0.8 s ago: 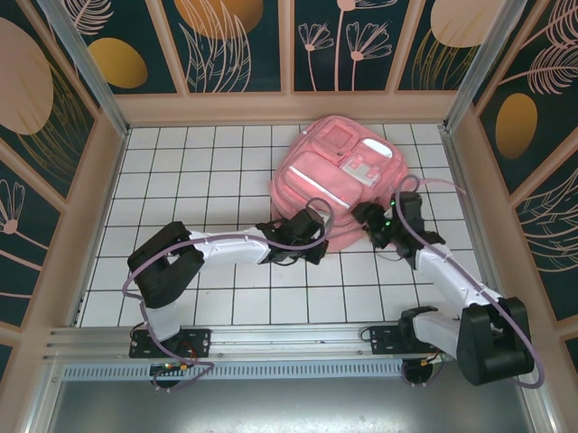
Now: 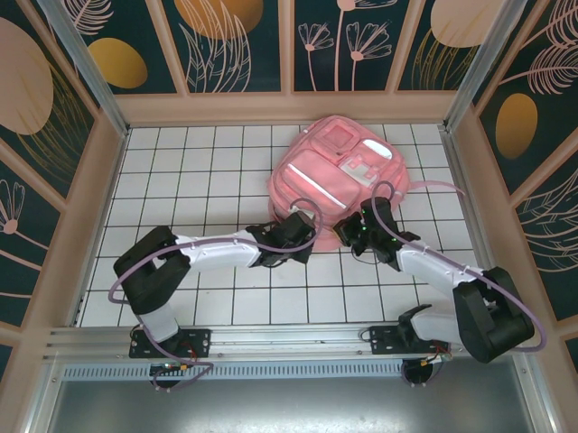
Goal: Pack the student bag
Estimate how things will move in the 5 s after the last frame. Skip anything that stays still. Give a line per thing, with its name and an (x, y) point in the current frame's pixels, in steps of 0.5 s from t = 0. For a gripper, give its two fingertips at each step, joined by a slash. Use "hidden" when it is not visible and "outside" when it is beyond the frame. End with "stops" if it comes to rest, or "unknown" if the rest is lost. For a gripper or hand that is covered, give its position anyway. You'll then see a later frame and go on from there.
pink backpack: (337, 181) (340, 182) (333, 182) (324, 181) (322, 180) (323, 180) (323, 180) (329, 178) (338, 177) (302, 181) (297, 183)
robot's left gripper: (304, 244)/(304, 244) (265, 215)/(265, 215) (264, 214)/(264, 214) (298, 240)/(299, 240) (310, 243)/(310, 243) (309, 243)/(310, 243) (304, 239)/(304, 239) (273, 209)/(274, 209) (280, 201)/(280, 201) (254, 222)/(254, 221) (227, 221)/(254, 210)
robot's right gripper: (336, 229)/(336, 229) (344, 229)/(345, 230) (354, 226)/(355, 226) (376, 200)/(380, 204) (348, 206)/(357, 218) (322, 222)/(329, 238) (327, 228)/(327, 229) (344, 227)/(345, 228) (350, 225)/(351, 225) (345, 220)/(346, 220) (350, 211)/(360, 219)

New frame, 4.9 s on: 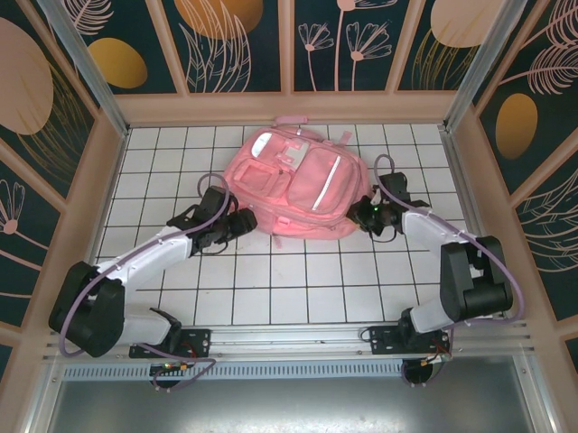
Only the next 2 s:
robot's left gripper: (234, 229)/(252, 221) (176, 174)/(208, 159) (139, 209)/(170, 196) (145, 203)/(177, 192) (148, 200)/(180, 192)
robot's right gripper: (348, 216)/(352, 219) (369, 183)/(393, 195) (398, 202)/(429, 214) (401, 194)/(431, 204) (397, 193)/(427, 201)

